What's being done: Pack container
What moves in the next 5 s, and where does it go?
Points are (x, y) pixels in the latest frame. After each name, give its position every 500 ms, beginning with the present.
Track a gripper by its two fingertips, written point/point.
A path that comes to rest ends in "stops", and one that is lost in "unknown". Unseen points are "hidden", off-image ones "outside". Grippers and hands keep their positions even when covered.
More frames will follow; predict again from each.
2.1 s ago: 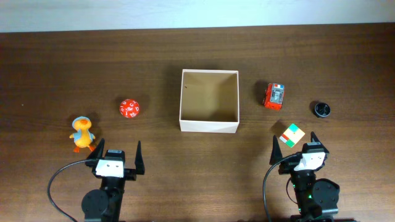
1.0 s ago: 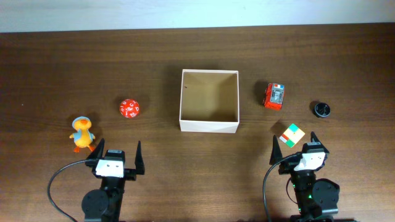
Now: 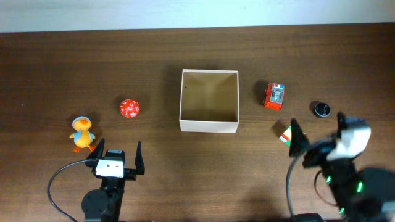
red toy truck: (274, 96) (274, 96) (274, 96) (274, 96) (274, 96) (274, 95) (276, 92) (274, 78) (236, 67) (197, 68) (196, 77)
right gripper: (293, 119)/(340, 113) (282, 105)/(326, 107) (271, 90)/(313, 101) (261, 81)/(301, 97) (257, 91)/(295, 102) (260, 97)/(288, 103) (264, 94)/(287, 99) (263, 79)/(285, 85) (230, 64)/(242, 77) (189, 64)/(197, 81) (185, 79)/(202, 86)

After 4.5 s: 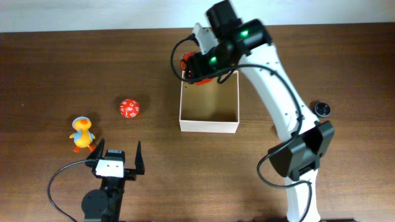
red toy truck: (197, 68) (196, 77) (195, 87) (193, 95) stops
right gripper: (189, 64)/(197, 81) (185, 79)/(202, 86) (182, 90)/(207, 90) (181, 90)/(209, 90) (184, 94)/(209, 93) (190, 102)/(214, 100) (189, 103)/(214, 101) (187, 101)/(212, 99) (188, 105)/(214, 103) (188, 106)/(214, 103) (192, 99)/(216, 95)

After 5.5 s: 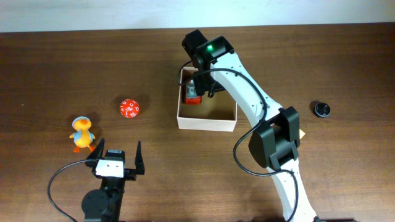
right gripper: (199, 94)/(221, 90) (197, 96)/(220, 91) (193, 95)/(220, 92) (193, 94)/(222, 91) (197, 92)/(225, 88) (240, 58)/(274, 60) (313, 64)/(355, 79) (302, 110)/(342, 129) (288, 122)/(321, 145) (281, 120)/(312, 144) (277, 119)/(304, 141)

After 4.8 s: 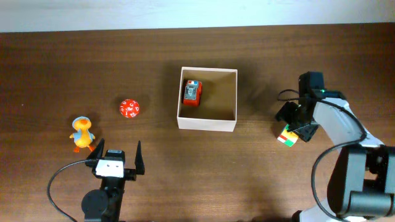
multicoloured puzzle cube: (289, 135) (287, 134) (283, 132) (278, 129) (276, 126) stops
right gripper: (277, 118)/(306, 141) (277, 120)/(301, 140) (276, 121)/(297, 138) (275, 114)/(298, 128) (274, 111)/(305, 120) (270, 121)/(304, 124) (259, 126)/(294, 126) (262, 128)/(291, 128) (265, 128)/(288, 128) (269, 114)/(293, 114) (268, 119)/(291, 119)

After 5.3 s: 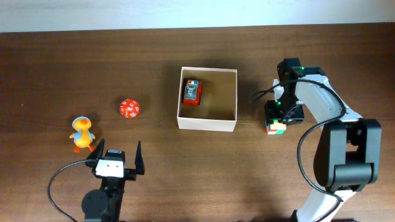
multicoloured puzzle cube: (275, 125) (275, 125) (275, 125) (272, 119) (255, 94) (225, 76) (224, 81) (224, 86) (224, 88) stops
right gripper: (267, 122)/(291, 123) (266, 121)/(289, 122) (267, 121)/(288, 122) (265, 116)/(283, 118) (253, 88)/(263, 96) (226, 68)/(231, 81) (220, 78)/(233, 84) (214, 87)/(235, 86) (212, 86)/(237, 85) (211, 85)/(238, 84) (209, 88)/(229, 87)

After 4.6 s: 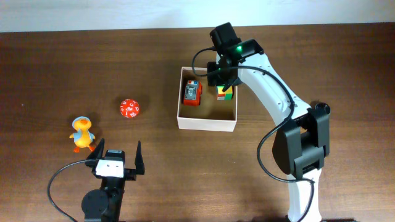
right gripper: (210, 84)/(238, 84) (208, 89)/(227, 87) (206, 92)/(217, 90) (206, 92)/(218, 90) (208, 94)/(219, 92) (208, 92)/(219, 90) (207, 89)/(219, 86) (228, 77)/(240, 78) (249, 83)/(270, 87) (269, 94)/(300, 101) (281, 101)/(318, 109)

